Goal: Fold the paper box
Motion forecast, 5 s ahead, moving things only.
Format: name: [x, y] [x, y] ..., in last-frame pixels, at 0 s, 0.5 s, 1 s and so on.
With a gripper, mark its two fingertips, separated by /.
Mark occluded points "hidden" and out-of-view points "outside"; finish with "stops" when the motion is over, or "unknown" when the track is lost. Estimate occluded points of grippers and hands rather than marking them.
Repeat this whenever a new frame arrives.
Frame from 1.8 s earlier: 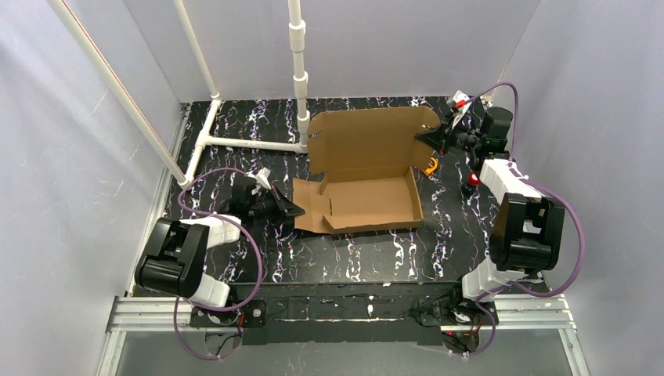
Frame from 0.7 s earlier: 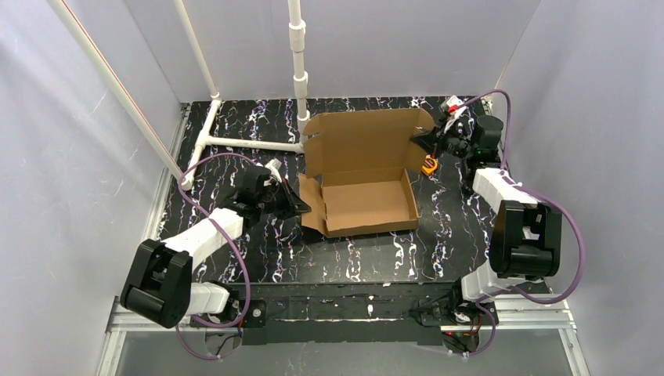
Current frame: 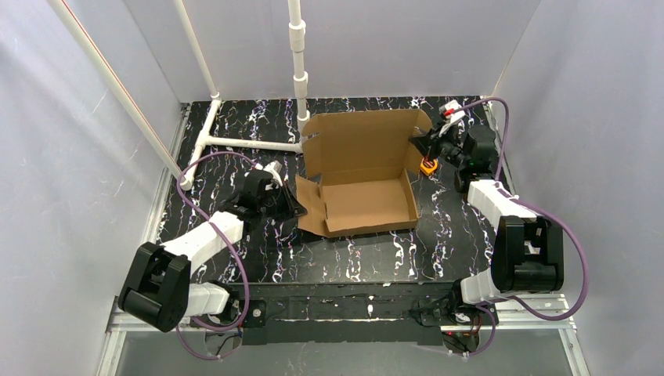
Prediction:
brown cardboard box: [363, 173] [356, 172] [355, 171] [354, 171] [354, 176] [354, 177] [356, 176] [361, 175] [369, 171] [371, 180] [372, 189]
robot's left gripper: [307, 211]/[307, 211] [306, 208]/[306, 208] [307, 204]/[307, 204] [297, 208]/[297, 208] [296, 210]/[296, 210] [298, 205]/[298, 205] [302, 203]/[302, 203] [307, 204]/[307, 204] [311, 197]/[311, 197] [312, 194]/[312, 194] [319, 191]/[319, 191]
robot's right gripper: [410, 137]/[410, 137] [403, 138]/[403, 138] [404, 137]/[404, 137] [405, 137]/[405, 137] [394, 157]/[403, 154] [408, 154]/[426, 140] [407, 137]/[415, 120] [360, 154]/[360, 154] [368, 131]/[370, 130] [366, 172]/[378, 153] [372, 186]/[379, 169]

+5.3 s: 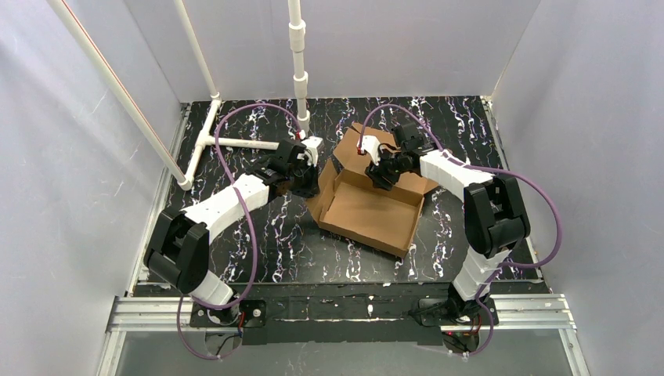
robot's left gripper: [320, 190]/[320, 190] [329, 191]/[334, 193] [324, 187]/[332, 186] [312, 177]/[317, 173] [279, 189]/[281, 188] [293, 208]/[294, 207] [312, 204]/[315, 202] [317, 207]/[330, 199] [321, 207]/[336, 199] [321, 208]/[339, 204] [323, 208]/[329, 208]

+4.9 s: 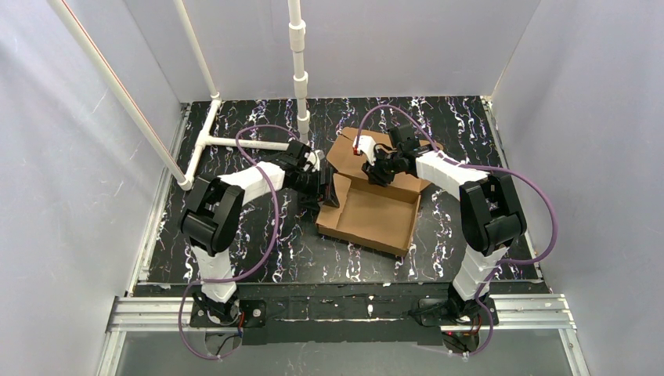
brown cardboard box: [375, 193] [370, 195] [360, 188] [359, 187] [359, 187] [359, 187] [357, 187] [355, 184] stops
robot's left gripper: [322, 207]/[338, 206] [323, 207]/[323, 207] [313, 200]/[313, 201] [298, 201]/[317, 205] [300, 192]/[328, 194] [309, 194]/[320, 196] [312, 196]/[317, 197] [310, 192]/[312, 192] [297, 185]/[320, 189] [293, 203]/[311, 200] [293, 201]/[310, 198]
robot's right gripper: [369, 183]/[372, 175] [365, 185]/[368, 175] [360, 189]/[365, 175] [358, 193]/[362, 182] [359, 193]/[363, 182] [361, 191]/[365, 181] [360, 193]/[364, 183] [362, 197]/[366, 187] [370, 195]/[373, 183] [400, 171]/[412, 159] [416, 155]/[430, 159]

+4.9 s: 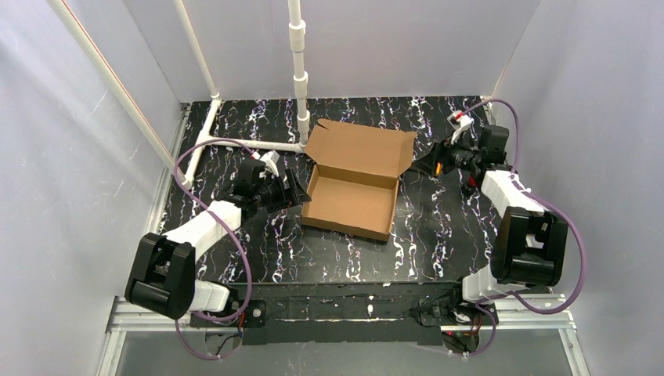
brown cardboard box: [356, 179] [356, 179] [355, 179] [369, 179] [379, 183] [376, 189] [375, 194] [352, 186] [340, 184] stops
robot's left gripper: [293, 202]/[310, 199] [293, 200]/[311, 196] [289, 195]/[309, 187] [287, 193]/[303, 183] [300, 188]/[315, 178] [312, 175]/[326, 168] [320, 181]/[320, 181] [294, 177]/[294, 177] [288, 178]/[288, 178] [294, 180]/[294, 180] [292, 184]/[292, 184]
robot's right gripper: [412, 162]/[426, 156] [408, 156]/[419, 163] [405, 155]/[408, 156] [421, 154]/[421, 154] [426, 157]/[426, 157] [421, 160]/[421, 160] [414, 162]/[415, 162] [412, 159]/[426, 152] [384, 223]/[379, 194] [375, 254]/[364, 236] [369, 242]/[367, 235]

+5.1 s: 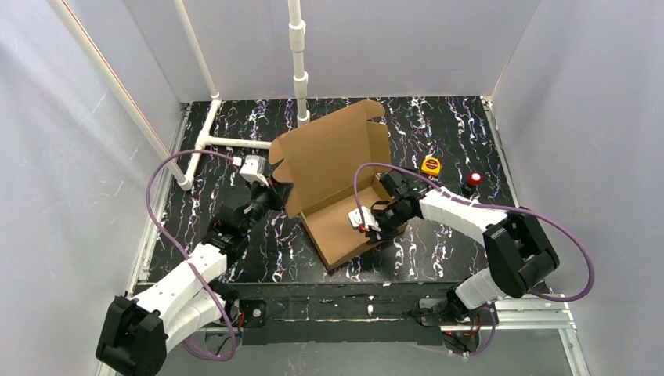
brown cardboard box: [340, 182] [332, 180] [337, 178] [339, 178] [342, 179] [344, 170] [343, 167] [342, 167] [338, 174] stops
robot's left gripper: [293, 182]/[293, 182] [287, 185]/[287, 185] [288, 180]/[288, 180] [291, 177]/[291, 177] [295, 178]/[299, 179] [267, 178]/[292, 180] [255, 190]/[268, 182] [275, 164]/[281, 162] [284, 167]/[289, 166] [280, 173]/[288, 174] [288, 166]/[294, 168]
robot's right gripper: [369, 243]/[367, 237] [374, 237]/[368, 216] [387, 190]/[396, 172] [379, 149]/[388, 141] [382, 140]/[382, 140] [399, 144]/[399, 144] [398, 145]/[398, 145] [397, 145]/[397, 145] [388, 150]/[388, 150] stops

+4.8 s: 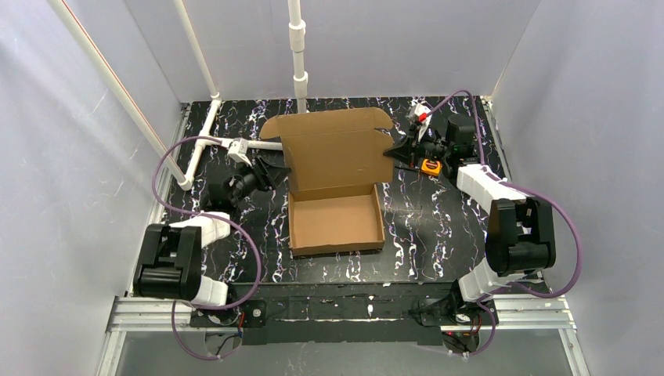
brown cardboard box: [334, 178] [336, 172] [345, 176] [355, 182] [362, 186] [361, 189] [360, 193] [359, 185] [356, 176] stops
robot's left gripper: [282, 168]/[290, 169] [290, 165]/[294, 167] [304, 169]/[308, 172] [305, 175]/[310, 180] [312, 182]/[317, 187] [313, 184]/[318, 189] [312, 196]/[317, 200] [311, 195]/[317, 200] [311, 175]/[319, 182] [313, 178]/[319, 184] [312, 183]/[318, 190]
robot's right gripper: [384, 151]/[384, 151] [384, 141]/[384, 141] [385, 136]/[385, 136] [388, 141]/[388, 141] [396, 147]/[396, 147] [401, 153]/[401, 153] [401, 158]/[401, 158] [400, 159]/[400, 159] [390, 140]/[390, 140] stops

